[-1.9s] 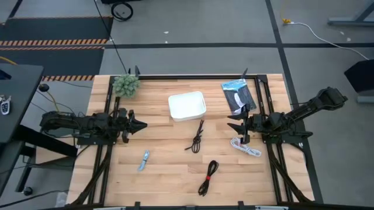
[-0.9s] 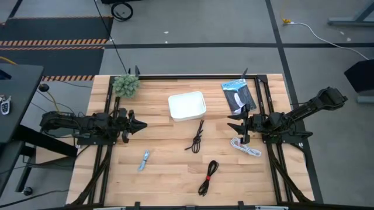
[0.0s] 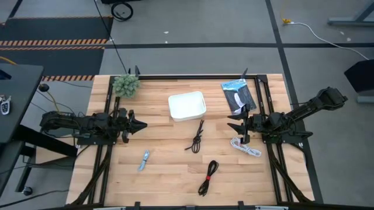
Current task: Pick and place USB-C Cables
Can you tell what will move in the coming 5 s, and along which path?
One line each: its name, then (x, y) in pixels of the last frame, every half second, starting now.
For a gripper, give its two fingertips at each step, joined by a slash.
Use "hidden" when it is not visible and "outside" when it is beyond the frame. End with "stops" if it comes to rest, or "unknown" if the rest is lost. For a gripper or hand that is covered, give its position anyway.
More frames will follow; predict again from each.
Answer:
thin black cable: (196, 138) (196, 138) (196, 138) (196, 138) (196, 138) (196, 138) (196, 138) (196, 138) (196, 138) (196, 135) (193, 119)
robot's right gripper: (227, 123)/(228, 117) (227, 123)/(228, 117) (229, 121)/(229, 114) (227, 119)/(226, 115) (216, 114)/(217, 109) (201, 134)/(200, 128) (200, 140)/(195, 131) (198, 142)/(193, 133) (201, 141)/(198, 135) (200, 138)/(199, 137) (185, 121)/(184, 120)

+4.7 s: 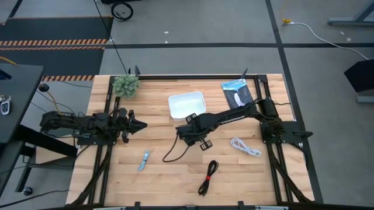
thin black cable: (195, 133) (192, 110) (192, 108) stops
black cable with red tie: (209, 178) (209, 178) (209, 178) (209, 178) (209, 178) (209, 178) (209, 178) (209, 178) (209, 178) (207, 175) (201, 165)
robot's right gripper: (197, 135)/(196, 133) (184, 113)/(184, 111) (184, 102)/(184, 100) (188, 106)/(189, 101) (185, 113)/(185, 108) (191, 151)/(188, 145) (196, 173)/(193, 166) (211, 183)/(203, 173) (213, 180)/(206, 174) (211, 178)/(209, 177) (204, 164)/(204, 164)

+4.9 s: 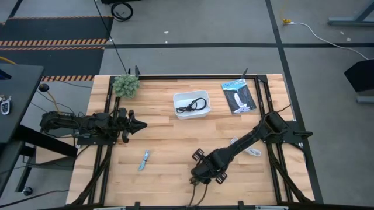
black cable with red tie: (204, 171) (193, 145) hidden hidden hidden (192, 105) stops
white cable: (245, 147) (245, 147) (245, 147) (245, 147) (245, 147) (245, 147) (245, 147) (245, 148) (245, 149) (235, 144) (212, 116)
robot's right gripper: (206, 169)/(205, 169) (195, 121)/(195, 120) (198, 100)/(198, 99) (195, 105)/(195, 101) (190, 118)/(190, 111) (213, 140)/(213, 133) (236, 145)/(239, 138) (244, 152)/(248, 144) (242, 152)/(243, 148) (233, 146)/(233, 145) (211, 118)/(211, 117)

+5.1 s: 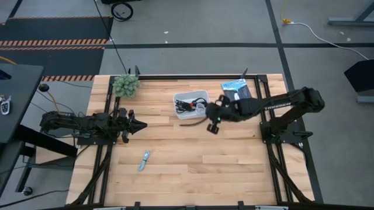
white cable: (209, 111) (198, 104) (192, 100) stops
robot's left gripper: (147, 125)/(147, 126) (147, 125)/(147, 126) (147, 125)/(147, 126) (147, 125)/(147, 126) (147, 125)/(147, 126) (147, 125)/(147, 126) (147, 125)/(147, 126) (147, 125)/(147, 126) (147, 125)/(147, 126) (143, 119)/(143, 120) (149, 129)/(148, 129)
robot's right gripper: (208, 115)/(209, 114) (195, 99)/(195, 98) (189, 99)/(189, 98) (191, 103)/(191, 100) (189, 103)/(190, 98) (193, 112)/(193, 106) (205, 117)/(207, 111) (218, 117)/(220, 111) (229, 114)/(230, 107) (232, 112)/(233, 105) (231, 112)/(232, 105)

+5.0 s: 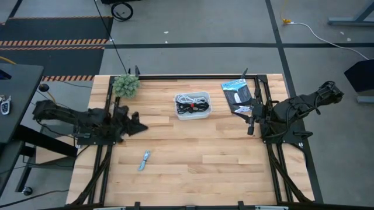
light blue cable: (144, 160) (144, 160) hidden hidden (144, 160) (144, 160) (145, 158) (148, 154) (153, 148) (158, 143) hidden
robot's left gripper: (149, 129)/(148, 129) (156, 147)/(156, 148) (146, 165)/(146, 166) (143, 159)/(147, 164) (142, 157)/(147, 161) (144, 159)/(148, 162) (145, 160)/(146, 162) (148, 159)/(149, 160) (155, 149)/(156, 151) (161, 143)/(162, 145) (166, 135)/(166, 137)

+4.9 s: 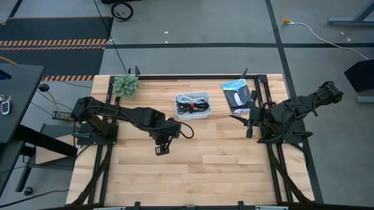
robot's left gripper: (165, 137)/(166, 140) (167, 133)/(166, 135) (181, 119)/(180, 122) (194, 99)/(195, 101) (197, 96)/(198, 98) (193, 104)/(194, 106) (189, 101)/(191, 107) (184, 104)/(186, 110) (179, 113)/(180, 118) (179, 119)/(179, 125) (172, 122)/(172, 126)
robot's right gripper: (229, 115)/(230, 108) (229, 115)/(230, 108) (229, 115)/(230, 108) (229, 115)/(230, 108) (229, 115)/(230, 108) (229, 116)/(230, 109) (229, 116)/(230, 109) (229, 120)/(229, 113) (240, 118)/(240, 112) (244, 120)/(243, 114) (247, 125)/(245, 119)

